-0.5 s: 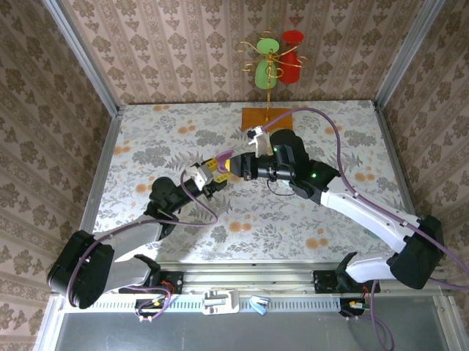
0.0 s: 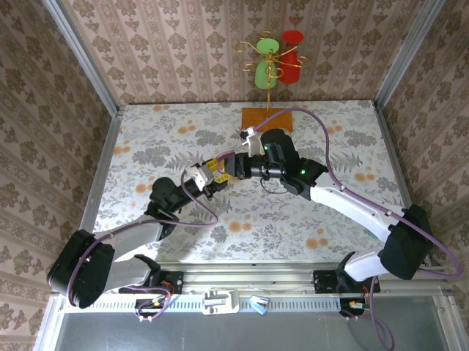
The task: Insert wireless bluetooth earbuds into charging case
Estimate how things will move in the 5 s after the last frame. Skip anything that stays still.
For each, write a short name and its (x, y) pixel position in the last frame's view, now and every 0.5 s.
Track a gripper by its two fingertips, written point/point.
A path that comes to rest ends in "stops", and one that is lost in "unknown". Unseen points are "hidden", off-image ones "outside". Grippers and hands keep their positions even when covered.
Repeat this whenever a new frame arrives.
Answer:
purple earbud charging case: (224, 162) (224, 162) (225, 162) (226, 165) (228, 169) (225, 163) (222, 159) (224, 159) (246, 167) (255, 180) (257, 183)
robot's left gripper: (226, 163)/(231, 171) (225, 163)/(231, 171) (225, 162)/(231, 170) (228, 166)/(233, 175) (227, 165)/(233, 174) (224, 160)/(230, 169) (221, 156)/(227, 164) (219, 153)/(228, 165) (212, 161)/(231, 184) (212, 175)/(229, 195) (205, 174)/(224, 192)
robot's right gripper: (222, 163)/(224, 163) (222, 164)/(226, 163) (225, 161)/(233, 159) (229, 150)/(239, 147) (233, 158)/(243, 156) (236, 158)/(249, 159) (225, 157)/(227, 162) (227, 156)/(228, 159) (252, 165)/(255, 168) (259, 180)/(263, 183) (260, 174)/(277, 181)

